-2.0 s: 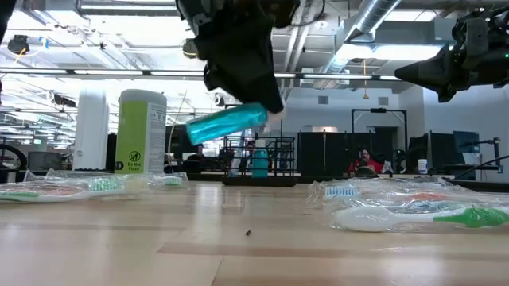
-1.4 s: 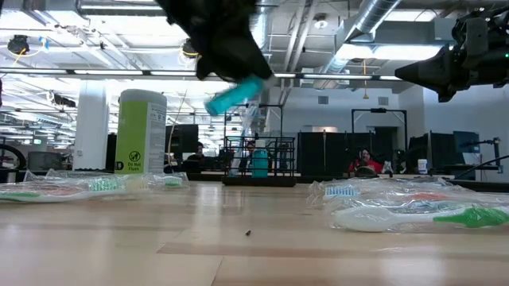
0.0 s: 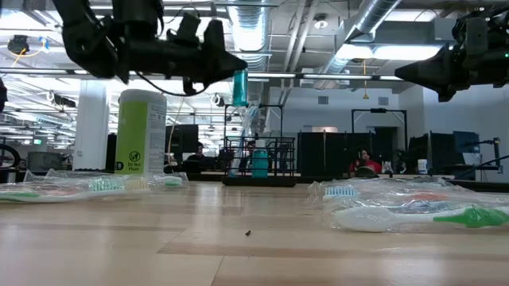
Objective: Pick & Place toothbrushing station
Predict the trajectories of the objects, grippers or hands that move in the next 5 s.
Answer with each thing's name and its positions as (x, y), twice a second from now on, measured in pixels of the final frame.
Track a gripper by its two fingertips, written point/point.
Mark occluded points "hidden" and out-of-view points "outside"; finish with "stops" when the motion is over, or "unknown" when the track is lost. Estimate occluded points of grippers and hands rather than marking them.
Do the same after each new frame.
teal mouthwash bottle: (240, 84) (254, 101) (257, 113) (261, 127) (260, 134) (260, 140) (259, 147) (259, 149) (261, 154) (263, 160) (263, 160)
robot's left gripper: (242, 70)/(246, 66) (256, 86)/(260, 83) (257, 96)/(262, 94) (261, 110)/(266, 108) (261, 120)/(266, 118) (261, 125)/(266, 123) (261, 129)/(266, 128) (260, 132)/(267, 131) (260, 132)/(267, 131) (262, 130)/(269, 129) (267, 105)/(273, 102)

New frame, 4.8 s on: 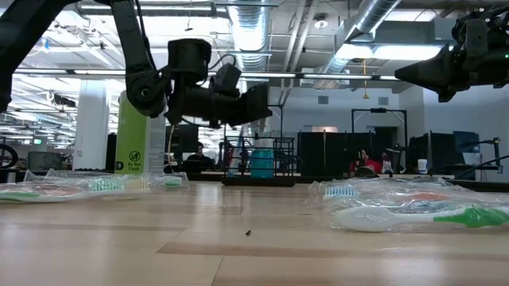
wrapped orange toothbrush: (385, 184) (385, 184) (385, 184) (385, 184) (385, 184) (385, 184) (384, 183) (370, 162) (335, 114) (297, 87) (285, 92)
wrapped blue toothbrush: (367, 187) (367, 187) (367, 187) (367, 187) (367, 187) (367, 187) (367, 187) (362, 187) (352, 187) stops
robot's left gripper: (264, 115)/(271, 113) (274, 93)/(280, 90) (282, 84)/(288, 80) stops
robot's right gripper: (395, 77)/(395, 77) (399, 76)/(399, 76) (388, 114)/(388, 114) (378, 158)/(380, 158) (367, 172)/(373, 170) (365, 188)/(371, 185) (359, 187)/(360, 187) (336, 168)/(336, 168) (302, 80)/(302, 80) (285, 71)/(286, 71) (274, 76)/(275, 76)

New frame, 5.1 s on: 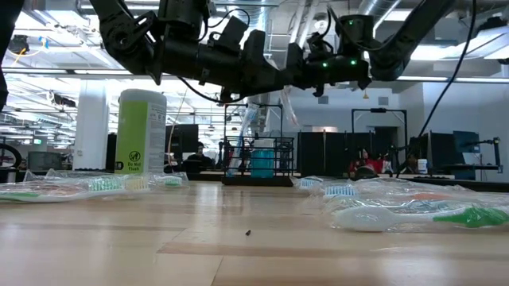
wrapped orange toothbrush: (283, 93) (283, 91) (283, 94) (280, 105) (276, 120) (273, 129) (273, 133) (274, 137) stops
robot's right gripper: (275, 76)/(275, 76) (277, 72)/(278, 72) (280, 76)/(280, 76) (275, 85)/(275, 85) (270, 98)/(270, 98) (266, 108)/(267, 108) (265, 113)/(266, 114) (265, 108)/(268, 111) (265, 102)/(271, 109) (267, 91)/(272, 95) (291, 88)/(293, 91)

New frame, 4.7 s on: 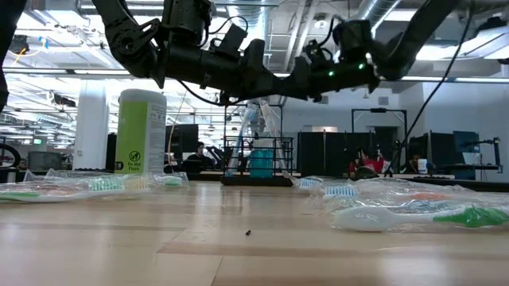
wrapped blue toothbrush: (352, 187) (352, 187) (352, 187) (352, 187) (352, 187) (353, 187) (352, 187) (347, 169) (339, 140) (331, 111) (322, 83)
robot's right gripper: (272, 88)/(276, 91) (306, 88)/(306, 92) (335, 103)/(330, 108) (351, 129)/(344, 132) (325, 169)/(320, 168) (327, 194)/(321, 190) (323, 190)/(322, 189) (310, 168)/(310, 168) (310, 150)/(310, 150) (310, 107)/(310, 107) (300, 59)/(300, 59)

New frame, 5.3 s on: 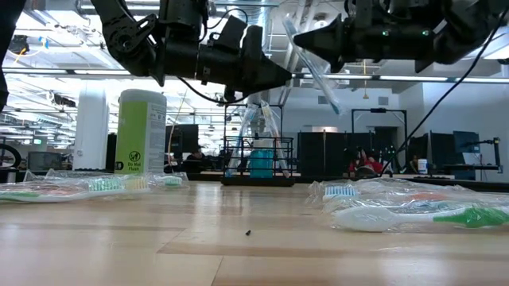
wrapped blue toothbrush: (313, 65) (306, 61) (300, 56) (300, 56) (298, 62) (251, 71) (227, 86) (224, 95) (228, 111) (233, 126) (232, 134)
robot's left gripper: (285, 82)/(290, 77) (289, 62)/(294, 56) (291, 49)/(294, 41) (291, 42)/(292, 41) (292, 48)/(292, 47) (241, 53)/(242, 52) (225, 75)/(225, 74) (221, 85)/(221, 85) (233, 110)/(234, 109) (233, 122)/(235, 122) (228, 122)/(234, 121)
robot's right gripper: (293, 41)/(293, 41) (282, 35)/(282, 36) (281, 31)/(281, 31) (281, 31)/(281, 31) (281, 36)/(281, 39) (281, 40)/(281, 47) stops

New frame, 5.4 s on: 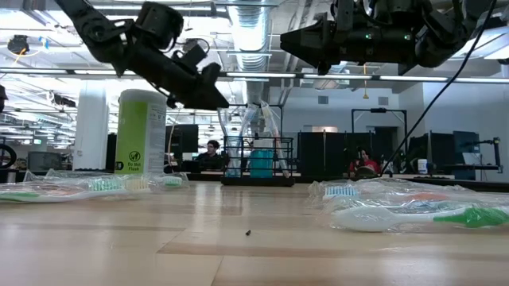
wrapped green toothbrush: (121, 180) (121, 180) (118, 178) (115, 176) (119, 178) (117, 179) (121, 166) (156, 122) (204, 65) (233, 43) (252, 44)
robot's left gripper: (220, 108)/(227, 106) (199, 118)/(204, 116) (167, 156)/(170, 156) (154, 182)/(156, 184) (156, 176)/(158, 178) (155, 179)/(155, 181) (159, 173)/(159, 173) (194, 105)/(194, 105) (225, 47)/(225, 47) (249, 13)/(249, 13) (277, 8)/(277, 8)
robot's right gripper: (280, 40)/(280, 46) (280, 40)/(280, 46) (280, 40)/(280, 46) (280, 40)/(280, 46) (280, 40)/(280, 46) (280, 40)/(280, 46) (280, 40)/(280, 46) (280, 40)/(280, 46) (280, 33)/(280, 39) (279, 26)/(278, 33) (279, 26)/(278, 33)

